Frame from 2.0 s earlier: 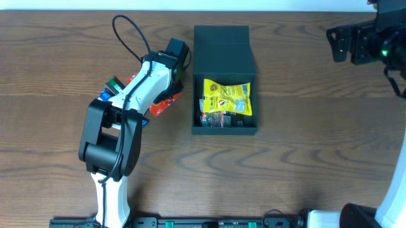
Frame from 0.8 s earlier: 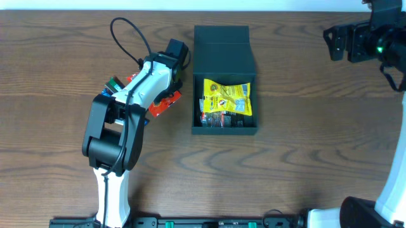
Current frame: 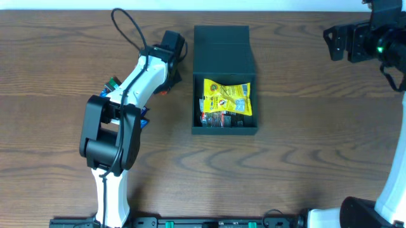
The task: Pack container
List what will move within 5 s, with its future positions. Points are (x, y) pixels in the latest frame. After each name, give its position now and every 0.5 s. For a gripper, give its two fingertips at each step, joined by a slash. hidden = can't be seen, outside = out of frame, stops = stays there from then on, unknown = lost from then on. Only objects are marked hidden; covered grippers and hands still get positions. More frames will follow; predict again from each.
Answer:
red snack bag: (154, 77) (192, 90) (230, 103) (236, 112) (235, 117) (234, 118) (233, 118) stops
robot's left gripper: (161, 82)/(161, 82) (167, 56)/(168, 56) (219, 100)/(219, 101) (226, 115)/(226, 115) (224, 120)/(224, 120) (216, 99)/(224, 115) (177, 42)/(189, 53) stops
robot's right gripper: (325, 33)/(367, 24) (326, 32)/(368, 23) (330, 25)/(373, 17) (329, 29)/(372, 21) (329, 30)/(371, 22) (329, 32)/(369, 24) (283, 73)/(283, 73) (239, 113)/(239, 113) (238, 127)/(238, 127) (239, 119)/(239, 119) (237, 117)/(237, 117)

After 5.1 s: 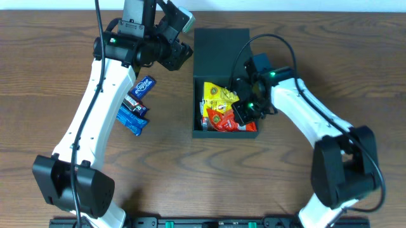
robot's left gripper: (176, 42)/(189, 53) (176, 42)/(189, 53) (176, 41)/(189, 52) (176, 41)/(189, 52) (158, 37)/(173, 47) (157, 37)/(173, 47) (157, 37)/(173, 47) (157, 37)/(173, 47) (157, 37)/(173, 48) (132, 58)/(151, 62) (105, 100)/(123, 95)
robot's right gripper: (236, 121)/(236, 121) (234, 121)/(234, 121) (232, 108)/(232, 108) (220, 120)/(220, 120) (224, 123)/(224, 123) (223, 127)/(223, 127) (220, 122)/(220, 122) (232, 115)/(232, 115) (237, 124)/(237, 124) (236, 76)/(239, 74) (272, 62)/(303, 54)

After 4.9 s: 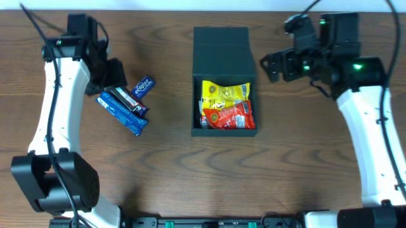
long blue snack packet: (122, 113) (122, 113) (122, 113) (122, 114) (121, 116) (119, 114) (122, 105) (157, 79) (206, 98) (207, 105) (200, 105)
robot's left gripper: (104, 92)/(123, 87) (113, 115)/(129, 107) (105, 116)/(121, 106) (109, 119)/(125, 108) (111, 116)/(122, 109) (112, 116)/(121, 110) (100, 98)/(111, 93) (160, 64)/(171, 65) (203, 89)/(214, 92) (200, 97)/(210, 99) (192, 97)/(204, 99)
robot's right gripper: (265, 61)/(297, 53) (274, 62)/(306, 55) (275, 61)/(308, 54) (276, 61)/(308, 54) (276, 61)/(308, 54) (276, 61)/(308, 54) (276, 59)/(308, 52) (305, 51)/(339, 50) (311, 57)/(344, 59) (309, 61)/(342, 64) (309, 61)/(342, 64)

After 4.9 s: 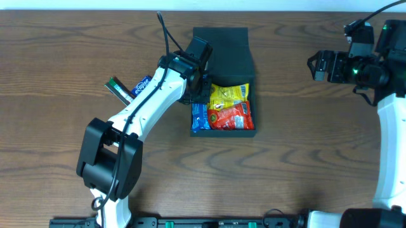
green and black snack bar: (123, 94) (123, 94) (123, 94) (123, 94) (123, 94) (123, 94) (123, 94) (123, 94) (123, 95) (122, 95) (132, 79)
robot's left gripper: (193, 97)/(203, 99) (189, 91)/(209, 94) (199, 72)/(200, 72) (198, 77)/(198, 77) (189, 57)/(190, 58) (136, 61)/(147, 63) (112, 92)/(124, 88) (116, 103)/(128, 96) (118, 104)/(129, 96) (121, 101)/(127, 97) (118, 91)/(124, 88)

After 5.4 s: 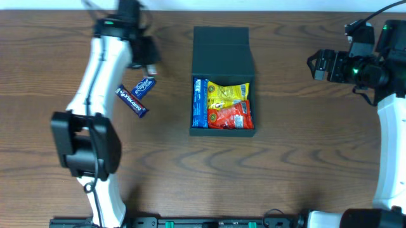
green and black snack bar: (145, 57) (209, 77) (211, 94) (212, 105) stops
purple Dairy Milk bar: (132, 101) (132, 101) (132, 101) (132, 101) (132, 101) (132, 101) (132, 101) (132, 101) (131, 95) (130, 80) (128, 64)
robot's left gripper: (147, 62)/(153, 60) (205, 82)/(212, 83) (206, 106)/(212, 107) (205, 109)/(216, 109) (178, 77)/(195, 77) (123, 94)/(138, 89) (123, 104)/(136, 98) (126, 106)/(139, 100) (126, 108)/(139, 101) (131, 105)/(132, 104) (124, 71)/(126, 70)
robot's right gripper: (309, 60)/(342, 64) (322, 60)/(354, 65) (326, 59)/(359, 66) stops

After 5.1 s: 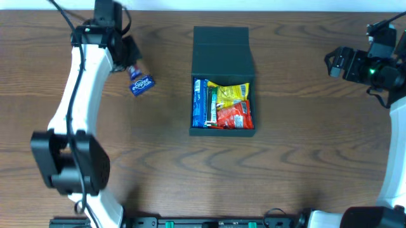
purple Dairy Milk bar: (128, 61) (203, 74) (226, 92) (227, 99) (225, 100) (225, 99) (225, 101) stops
robot's left gripper: (127, 59)/(130, 59) (208, 72)/(212, 72) (227, 95)/(230, 96) (219, 102)/(232, 104) (215, 96)/(226, 97) (226, 88)/(227, 89) (224, 105)/(224, 105) (222, 108)/(223, 109) (172, 46)/(186, 48) (126, 49)/(152, 64) (137, 71)/(155, 87)
robot's right gripper: (327, 57)/(359, 64) (345, 57)/(377, 67) (348, 57)/(381, 68) (347, 59)/(380, 70) (347, 60)/(379, 71) (347, 60)/(379, 71) (347, 60)/(379, 71) (347, 60)/(379, 71) (346, 61)/(379, 72) (345, 62)/(377, 74) (345, 64)/(376, 77)

